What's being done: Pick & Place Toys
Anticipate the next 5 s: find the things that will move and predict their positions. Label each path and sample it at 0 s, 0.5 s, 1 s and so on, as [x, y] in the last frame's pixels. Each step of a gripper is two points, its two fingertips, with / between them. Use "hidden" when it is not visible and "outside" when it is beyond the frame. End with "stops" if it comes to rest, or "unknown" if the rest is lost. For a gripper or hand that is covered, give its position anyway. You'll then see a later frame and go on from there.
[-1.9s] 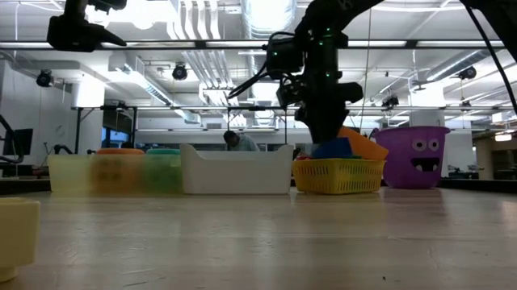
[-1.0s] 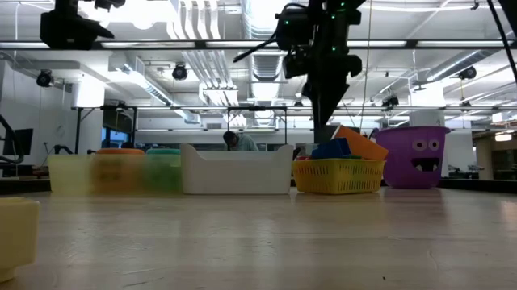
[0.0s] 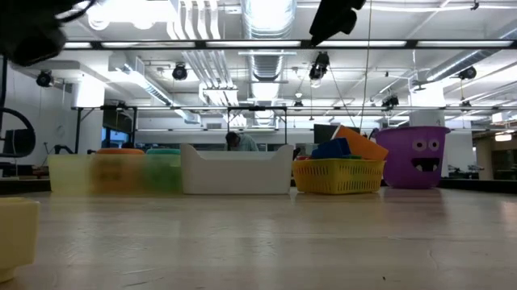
robot's left gripper: outside outside outside outside outside outside outside [112, 44]/[138, 22] outside outside outside
robot's right gripper: [312, 33]/[312, 43] [313, 27]/[311, 37] [312, 17]/[312, 29] [315, 14]/[314, 26] [314, 14]/[314, 26] [315, 14]/[314, 27] [317, 16]/[317, 28] outside outside outside outside

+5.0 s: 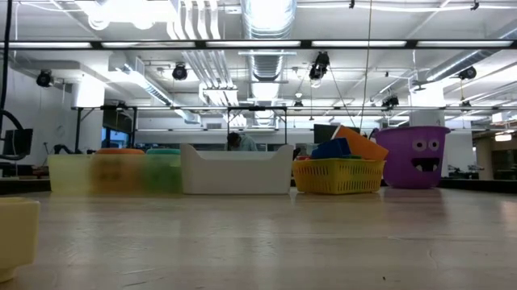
green toy block: hidden hidden hidden hidden hidden hidden [303, 23] [318, 92] [319, 116] [320, 128] [320, 129]
robot's left gripper: outside outside outside outside outside outside [141, 33]/outside [114, 53]/[143, 16] stops
robot's right gripper: outside outside outside outside outside outside [293, 21]/[294, 32] [321, 102]/[319, 106] [315, 120]/[314, 122] [320, 135]/[318, 136] [321, 136]/[318, 137]

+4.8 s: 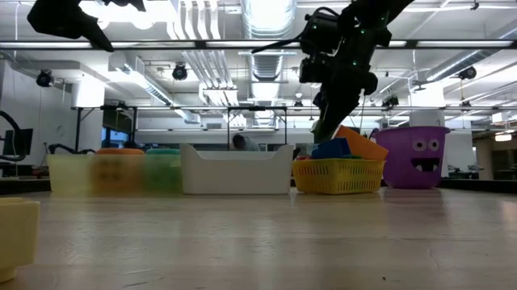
green toy block: [321, 130] [320, 129] [320, 129] [318, 132] [318, 136] [316, 138] [314, 139] [307, 143] [303, 146] stops
robot's right gripper: [321, 135]/[318, 137] [322, 135]/[318, 136] [323, 136]/[317, 136] [321, 141]/[315, 141] [324, 143]/[317, 142] [329, 144]/[319, 143] [323, 137]/[313, 135] [326, 134]/[317, 133] [301, 111]/[294, 113] [283, 132]/[282, 132] [289, 140]/[289, 140]

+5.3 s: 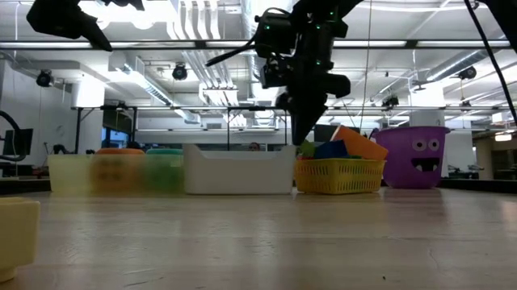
robot's left gripper: [112, 52]/[141, 15] [112, 52]/[141, 15] [111, 51]/[140, 14] [110, 51]/[140, 14] [110, 51]/[139, 13] [105, 48]/[132, 7] [116, 51]/outside [58, 68]/outside outside/[33, 75] outside outside
robot's right gripper: [297, 145]/[297, 145] [303, 146]/[303, 146] [304, 147]/[304, 147] [311, 148]/[311, 148] [308, 145]/[308, 145] [309, 108]/[308, 108] [327, 74]/[326, 77] [362, 51]/[345, 72] [346, 5]/[337, 30] outside/[345, 16] outside/[348, 12]

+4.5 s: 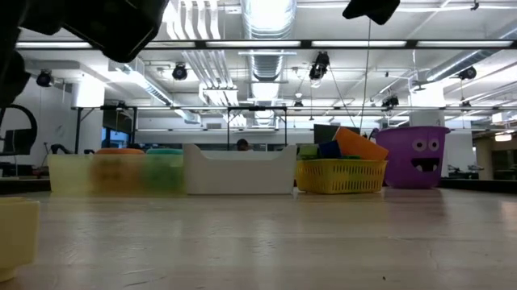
pale yellow toy block: [11, 238] [10, 237] [8, 236] [33, 155] hidden hidden hidden hidden hidden [314, 2] [307, 77]
robot's left gripper: outside outside outside outside outside outside outside outside outside outside [164, 9]/outside
robot's right gripper: outside/[345, 16] outside/[348, 12] outside/[349, 8] outside/[350, 7] outside outside outside outside outside outside [308, 87]/[310, 91]

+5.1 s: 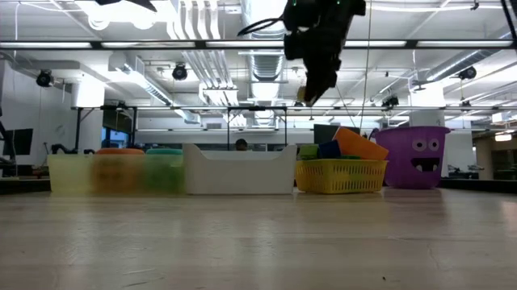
pale yellow toy block: [305, 95] [315, 112] [322, 124] [323, 124] [324, 126] [325, 131] [325, 133] [324, 135] [323, 139] [322, 143] [322, 143]
robot's left gripper: [160, 13]/outside [157, 16]/outside stops
robot's right gripper: [307, 99]/[308, 103] [332, 132]/[329, 134] [328, 129]/[323, 131] [331, 130]/[323, 131] [333, 132]/[324, 133] [333, 138]/[324, 138] [334, 140]/[324, 140] [335, 141]/[324, 141] [337, 142]/[321, 141] [334, 137]/[317, 136] [328, 115]/[315, 115]

